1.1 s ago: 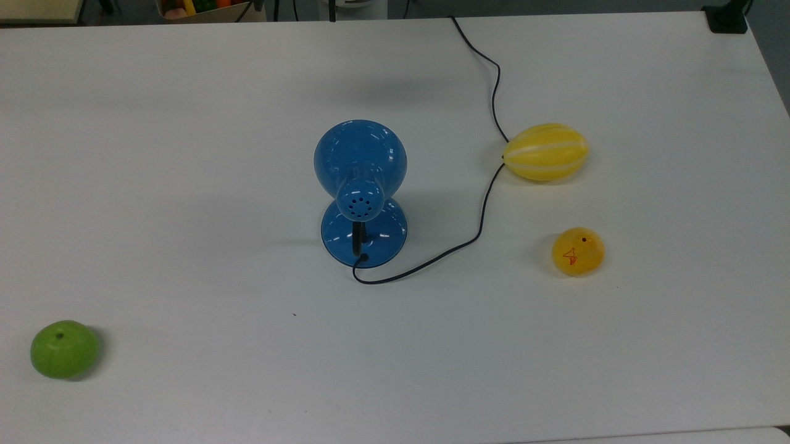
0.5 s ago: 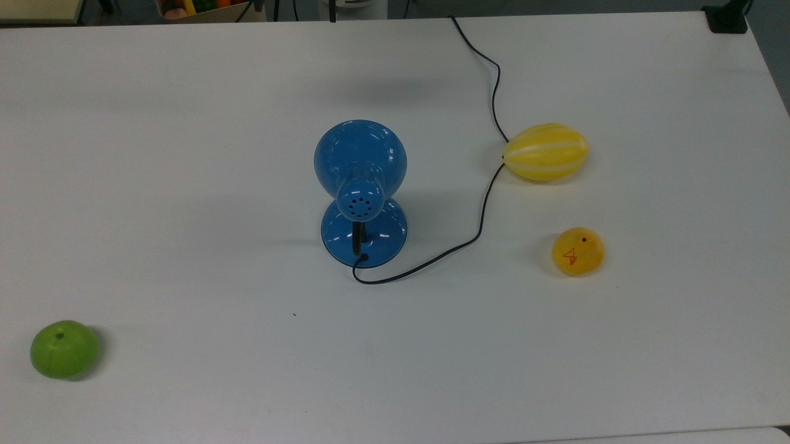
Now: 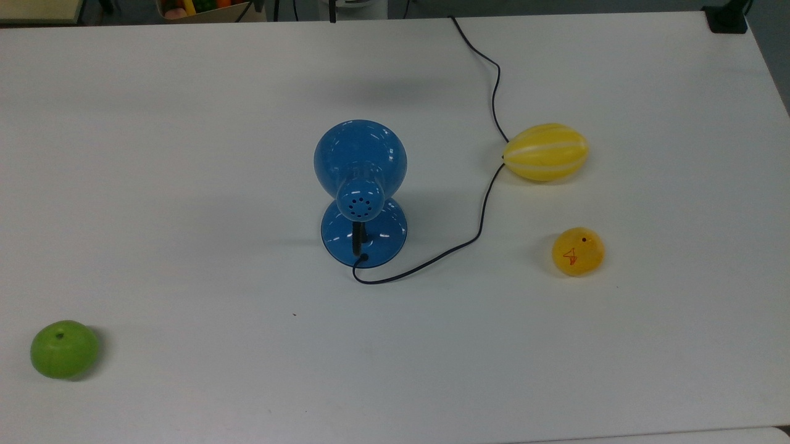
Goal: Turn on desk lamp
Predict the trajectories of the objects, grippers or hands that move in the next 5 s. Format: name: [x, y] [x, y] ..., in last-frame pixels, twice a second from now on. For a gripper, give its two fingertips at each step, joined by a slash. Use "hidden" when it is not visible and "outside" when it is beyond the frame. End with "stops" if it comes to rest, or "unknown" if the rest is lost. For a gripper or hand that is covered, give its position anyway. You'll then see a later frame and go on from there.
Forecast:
black robot gripper: [258, 11]/[332, 21] [266, 16]/[326, 24] [296, 29]/[303, 29] [322, 63]/[327, 63] [347, 117]/[352, 117] [359, 165]/[364, 165] [362, 189]/[367, 189] [363, 202]/[368, 202] [363, 210]/[368, 210] stops

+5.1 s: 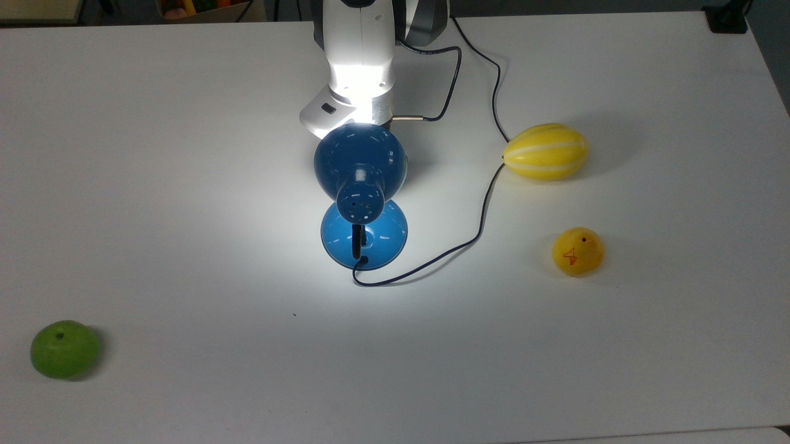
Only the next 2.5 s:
black robot gripper: [362, 216]/[367, 216] [357, 158]/[362, 158] [333, 87]/[339, 87] [308, 39]/[330, 41] [286, 24]/[344, 31] [276, 20]/[352, 28]

